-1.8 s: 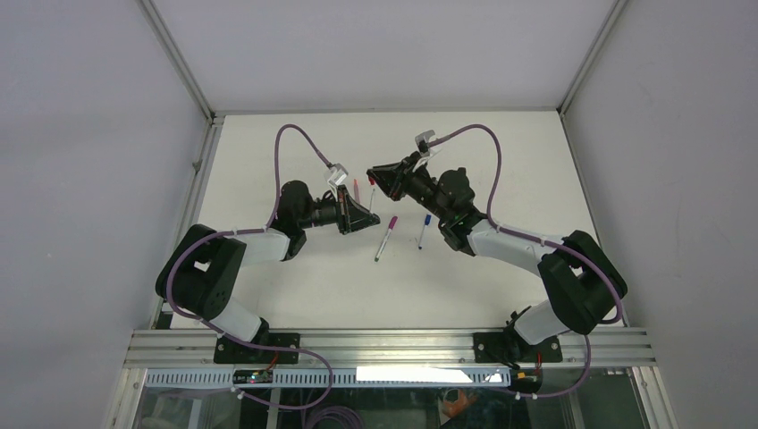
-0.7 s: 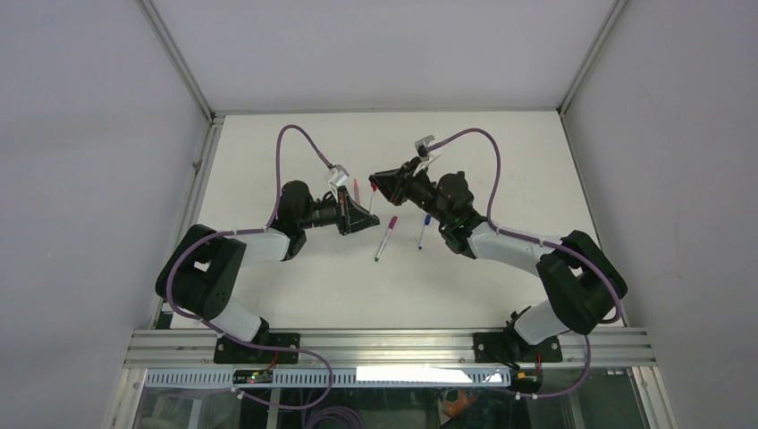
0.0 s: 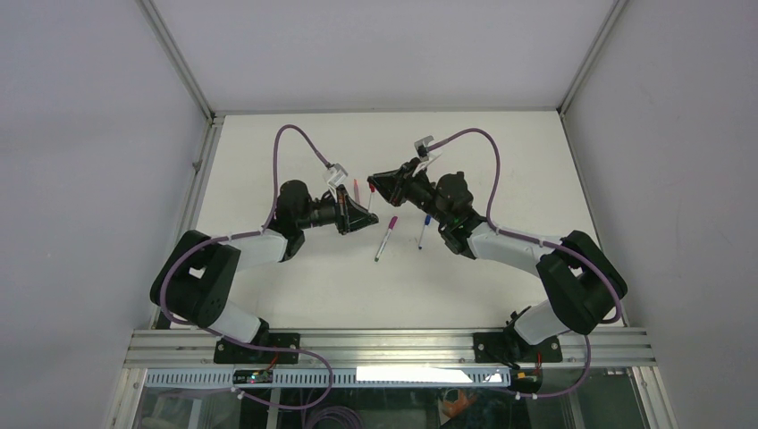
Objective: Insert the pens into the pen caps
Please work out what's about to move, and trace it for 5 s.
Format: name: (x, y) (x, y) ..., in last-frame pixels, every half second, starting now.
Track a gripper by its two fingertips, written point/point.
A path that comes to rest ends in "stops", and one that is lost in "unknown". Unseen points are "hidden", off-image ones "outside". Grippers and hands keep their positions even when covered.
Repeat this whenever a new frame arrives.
white pen with red tip: (370, 205) (368, 205) (368, 206) (368, 205) (366, 203) (362, 203) (359, 204) (356, 207) (352, 209) stops
red pen cap: (372, 186) (372, 187) (372, 188) (371, 187) (370, 186) (368, 185) (365, 187) (362, 189) (359, 191) stops
robot's left gripper: (377, 217)/(378, 218) (376, 217)/(377, 218) (376, 218)/(377, 219) (375, 218)/(376, 219) (373, 212)/(374, 213) (365, 212)/(366, 213) (363, 213)/(364, 214) (358, 214)/(360, 216) (356, 217)/(357, 218) stops
robot's right gripper: (370, 176)/(372, 175) (369, 177)/(371, 176) (370, 179)/(371, 178) (370, 180)/(372, 179) (370, 177)/(372, 176) (371, 181)/(372, 181) (367, 182)/(369, 182) (364, 186)/(366, 186) (359, 188)/(361, 187) (357, 189)/(359, 188) (353, 191)/(355, 190)

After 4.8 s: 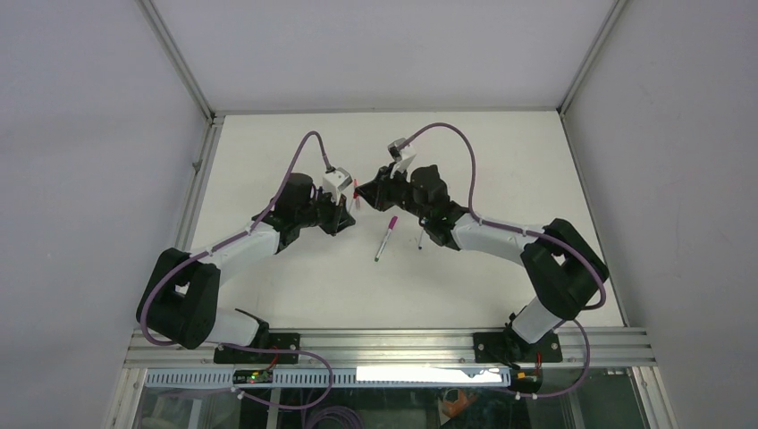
red pen cap: (356, 193) (353, 195) (349, 197) (348, 198) (347, 200) (347, 203) (346, 205) (346, 205) (346, 203) (349, 198) (357, 191)
robot's right gripper: (356, 191)/(358, 190) (349, 191)/(350, 190) (347, 195)/(349, 194) (347, 196)/(349, 195) (347, 198)/(349, 197) (346, 203)/(348, 202) (345, 203)/(347, 202) (345, 203)/(347, 202) (345, 202)/(347, 200) (346, 198)/(350, 195) (354, 207)/(362, 200)

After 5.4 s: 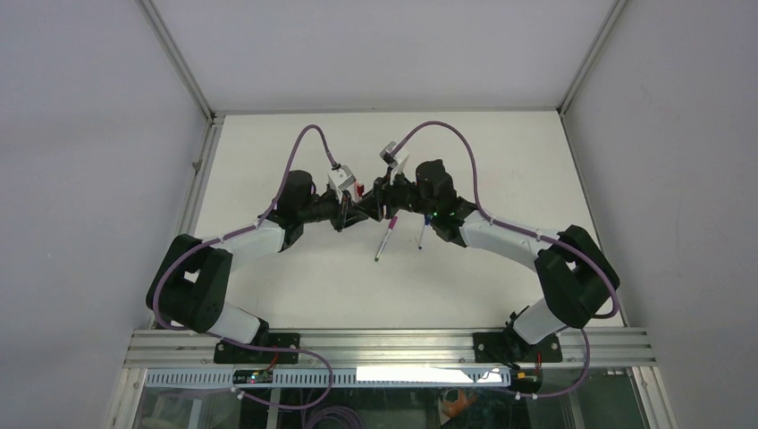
white pen with red tip: (361, 206) (361, 206) (361, 206) (361, 207) (361, 207) (355, 201) (350, 202) (344, 210) (339, 215) (334, 218) (332, 219)
red pen cap: (361, 190) (361, 190) (361, 191) (360, 191) (359, 192) (353, 185) (349, 187) (344, 195) (338, 199) (332, 203) (330, 204)
robot's left gripper: (367, 213)/(369, 215) (368, 214)/(369, 215) (368, 215)/(369, 216) (368, 215)/(369, 217) (368, 216)/(369, 218) (359, 207)/(361, 208) (355, 208)/(356, 210) (350, 217)/(351, 219) (344, 221)/(346, 222) (340, 222)/(342, 224) (338, 224)/(340, 225)
robot's right gripper: (354, 205)/(361, 198) (358, 205)/(366, 198) (358, 199)/(367, 189) (355, 192)/(363, 184) (357, 188)/(357, 187) (353, 180)/(354, 179) (348, 183)/(349, 182) (344, 192)/(345, 192) (338, 197)/(338, 196) (332, 201)/(333, 201) (331, 205)/(332, 204)

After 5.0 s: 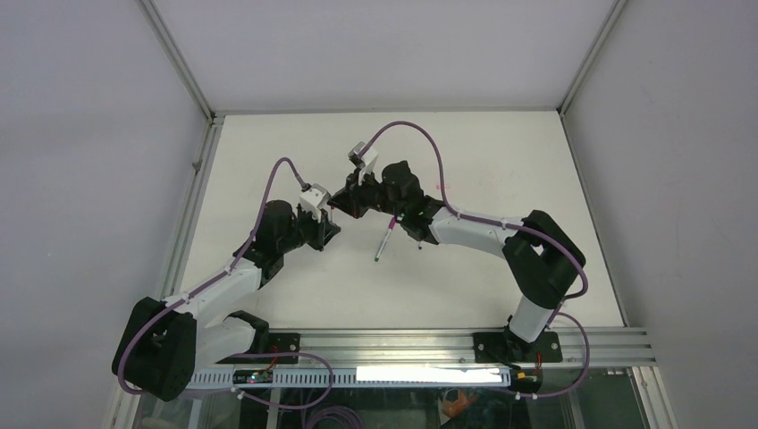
white pen with red tip: (332, 219) (332, 219) (331, 217) (331, 214) (332, 209) (340, 196) (342, 203) (329, 226) (330, 237) stops
red pen cap: (330, 204) (330, 204) (330, 202) (330, 199) (331, 194) (339, 180) (342, 187) (328, 210) (328, 222) stops
robot's left gripper: (338, 224)/(340, 225) (338, 224)/(340, 225) (338, 223)/(340, 224) (338, 217)/(339, 219) (337, 216)/(339, 217) (344, 203)/(346, 204) (348, 213)/(350, 214) (330, 244)/(332, 244) stops
robot's right gripper: (331, 205)/(332, 204) (331, 205)/(332, 205) (331, 204)/(332, 204) (331, 199)/(331, 199) (330, 198)/(331, 197) (337, 189)/(343, 184) (367, 175)/(382, 168) (370, 162)/(385, 159) (360, 187)/(371, 184) (353, 190)/(361, 187) (355, 186)/(355, 186)

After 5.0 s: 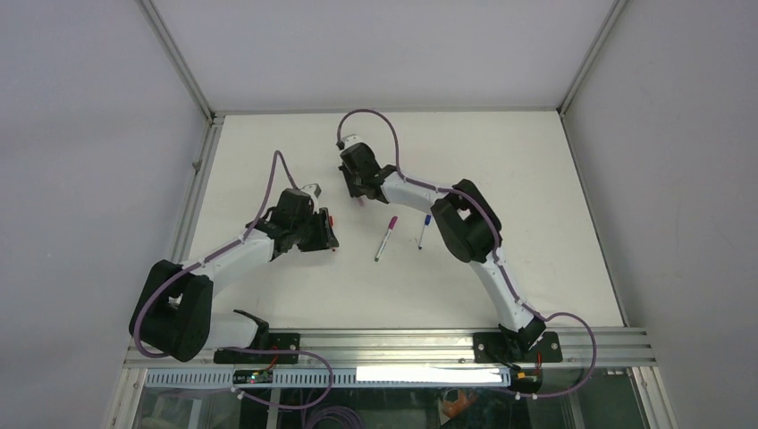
robot's left gripper: (326, 245)/(337, 244) (355, 219)/(363, 219) (363, 210)/(371, 211) (361, 204)/(368, 205) (361, 202)/(365, 203) (358, 203)/(361, 203) (356, 204)/(358, 206) (351, 212)/(354, 214) stops
robot's right gripper: (355, 187)/(355, 187) (356, 192)/(356, 192) (349, 179)/(349, 179) (350, 182)/(350, 182) (351, 183)/(351, 183) (354, 182)/(354, 182) (358, 182)/(365, 180) (437, 159)/(449, 164) (442, 174)/(453, 187) (447, 177)/(453, 185) (448, 182)/(450, 186)

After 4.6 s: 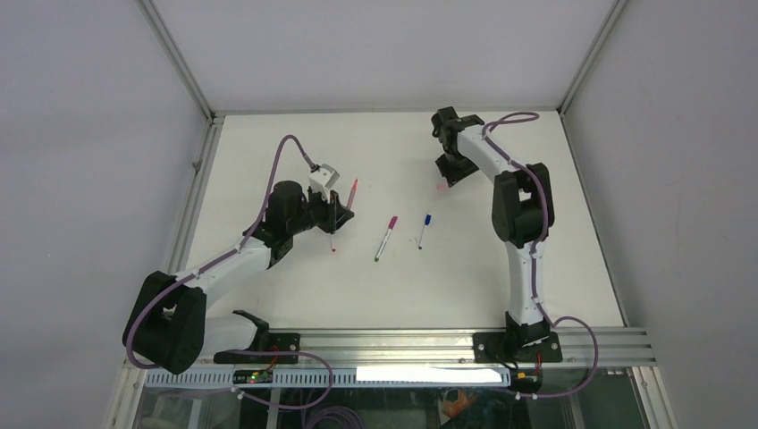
orange highlighter pen: (352, 197) (352, 200) (353, 204) (365, 207) (365, 205) (361, 204) stops
translucent orange pen cap: (441, 186) (435, 188) (429, 190) (364, 178) (370, 182) (372, 182) (370, 181) (367, 179) (365, 178) (363, 182) (362, 187)
robot's left gripper: (350, 211)/(353, 213) (350, 215)/(353, 217) (351, 218)/(353, 220) (365, 221)/(367, 223) (363, 221)/(365, 223) (361, 217)/(363, 219) (361, 217)/(363, 219) (361, 217)/(363, 219) (360, 216)/(362, 218) (359, 217)/(361, 218) (359, 222)/(361, 224)
robot's right gripper: (448, 177)/(453, 185) (448, 183)/(449, 185) (432, 187)/(432, 187) (361, 169)/(361, 169) (369, 173)/(369, 173) (372, 173)/(372, 173) (373, 167)/(373, 167) (369, 166)/(369, 166) (365, 169)/(365, 169) (362, 172)/(362, 172) (363, 179)/(363, 179)

